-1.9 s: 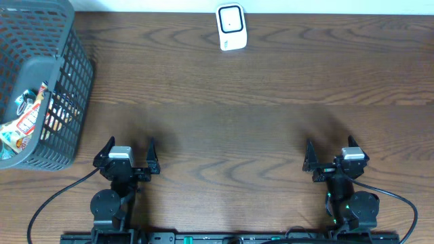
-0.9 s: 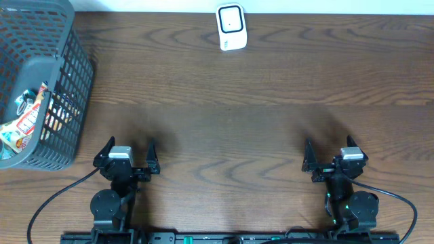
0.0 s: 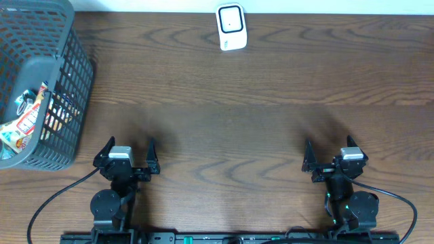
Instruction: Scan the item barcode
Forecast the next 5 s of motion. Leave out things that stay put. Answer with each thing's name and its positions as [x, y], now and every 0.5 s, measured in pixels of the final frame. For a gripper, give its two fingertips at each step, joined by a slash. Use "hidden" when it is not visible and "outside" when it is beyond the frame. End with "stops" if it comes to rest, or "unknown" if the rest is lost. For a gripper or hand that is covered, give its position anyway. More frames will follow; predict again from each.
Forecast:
white and yellow snack bag: [28, 122] [28, 122] [28, 122] [28, 122] [28, 122] [28, 122] hidden hidden hidden [60, 96] [63, 97]
dark green packet with white ring: [26, 105] [26, 105] [26, 105] [26, 105] [26, 105] [26, 105] hidden hidden hidden [17, 106] [17, 106]
robot's left gripper: [115, 137]/[152, 139] [144, 130]/[178, 148] [95, 115]/[144, 137] [70, 11]/[122, 18] outside/[0, 44] [1, 116]/[43, 111] [20, 118]/[57, 121] [38, 121]/[52, 122] [3, 80]/[14, 78] outside outside

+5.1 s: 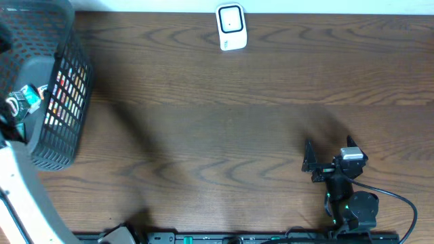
white and yellow snack bag: [64, 97] [64, 97] [44, 74] [18, 43] [49, 40] [130, 62] [210, 84] [232, 91] [231, 96] [230, 100] [229, 102]
small orange tissue pack: [45, 93] hidden hidden [33, 82] stops
robot's left gripper: outside [3, 95]/[39, 84] [40, 113]/[70, 107] [45, 94]/[46, 94] outside [143, 11]/[144, 11] [216, 70]/[218, 69] [228, 71]/[236, 70] [232, 83]/[233, 83] [230, 90]/[232, 90] [223, 109]/[224, 109]

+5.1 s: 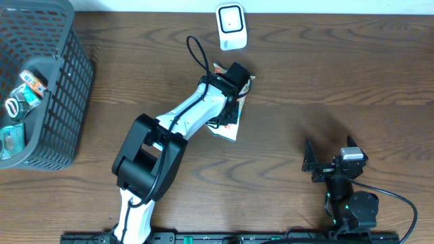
robot's left gripper: [220, 118]/[221, 119] [230, 89]/[232, 89] [229, 106]/[230, 106] [234, 95]/[235, 95] [233, 120]/[234, 120] [239, 116]/[240, 116] [227, 116]/[228, 116] [236, 117]/[237, 117] [236, 91]/[237, 91] [229, 96]/[234, 96] [232, 84]/[236, 84]

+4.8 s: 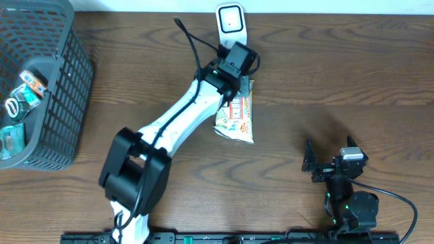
teal wipes packet: [11, 142] [11, 142] [11, 142] [11, 142] [11, 142] hidden hidden [10, 137] [1, 54] [144, 55] [188, 91]
robot's left gripper: [232, 81]/[235, 81] [230, 99]/[237, 100] [167, 16]/[191, 13] outside outside/[8, 107] [1, 143]/[27, 135] [8, 154]/[28, 145] [6, 130]/[8, 128] outside [150, 62]/[152, 61] [184, 94]/[191, 93]

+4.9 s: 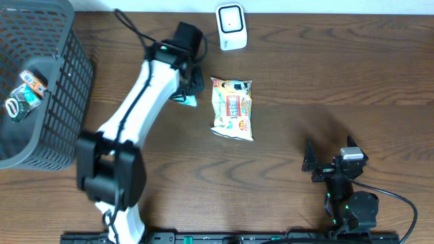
teal wipes packet: [186, 90] [195, 95] [199, 98] stops
dark green packet with white ring: [17, 106] [17, 106] hidden [17, 106] [17, 106] [17, 106] [17, 106] hidden hidden [144, 60] [179, 93]
robot's left gripper: [185, 88]/[188, 88] [187, 96]/[198, 94] [13, 23]/[43, 4] outside outside/[24, 92] [10, 110]/[28, 100] [14, 106]/[20, 102] outside [11, 15]/[13, 13] [155, 56]/[159, 56] [179, 88]/[183, 88]

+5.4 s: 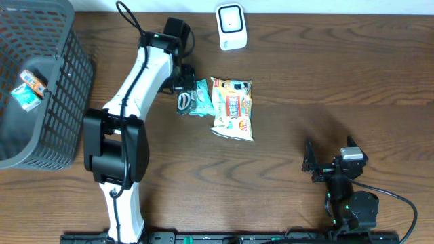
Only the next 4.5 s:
small teal tissue pack: [26, 97] [26, 97] [26, 97] [26, 98] [26, 100] [14, 91] [10, 70] [76, 30] [230, 67] [258, 97]
small orange tissue pack: [33, 82] [33, 82] [33, 82] [33, 84] [33, 87] [20, 79] [16, 56] [84, 11] [246, 55] [275, 91]
robot's left gripper: [163, 86]/[188, 86] [64, 10]/outside outside/[1, 44] [17, 96]/[35, 80] [21, 99]/[31, 90] [24, 93]/[26, 92] outside outside [246, 57]/[248, 57] [265, 87]/[273, 88]

